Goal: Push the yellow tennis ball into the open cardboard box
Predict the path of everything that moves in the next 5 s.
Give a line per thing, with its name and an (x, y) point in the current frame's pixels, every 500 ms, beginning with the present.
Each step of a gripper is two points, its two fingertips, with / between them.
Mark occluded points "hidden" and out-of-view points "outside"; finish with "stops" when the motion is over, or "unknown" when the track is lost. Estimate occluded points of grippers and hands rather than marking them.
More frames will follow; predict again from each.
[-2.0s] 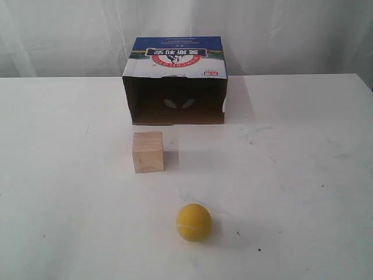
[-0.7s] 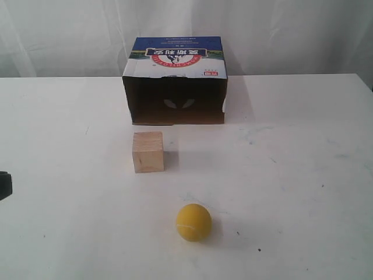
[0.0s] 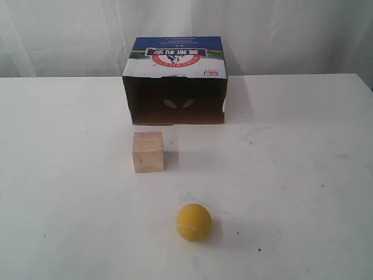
robot's right gripper: outside outside outside outside outside outside outside outside (308, 162)/(308, 162) (190, 181)/(190, 181) (184, 204)/(184, 204)

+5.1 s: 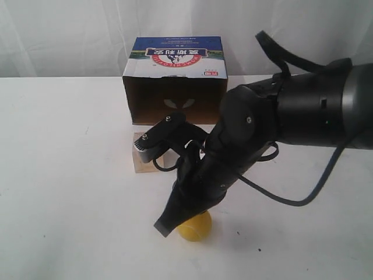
yellow tennis ball: (194, 222) (202, 211) (211, 199) (223, 172) (229, 152) (225, 150) (219, 147) (214, 145) (205, 126) (195, 90) (187, 75)
robot's right gripper: (184, 206)/(185, 206) (189, 214)/(189, 214) (213, 156)/(213, 156) (226, 153)/(226, 153) (232, 147)/(232, 147) (224, 141)/(224, 140) (217, 124)/(218, 124) (220, 140)/(220, 139) (202, 107)/(202, 107) (217, 78)/(217, 78) (235, 130)/(235, 130)

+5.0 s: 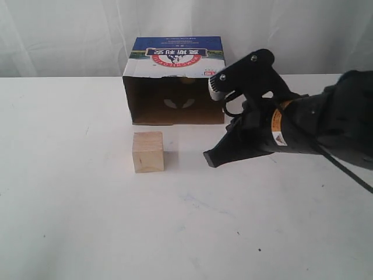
robot's right gripper: (235, 130)/(235, 130) (246, 129)/(246, 129) (262, 163)/(262, 163) (318, 181)/(318, 181) (365, 197)/(365, 197) outside outside (369, 213)/(369, 213) (369, 212)/(369, 212) outside outside

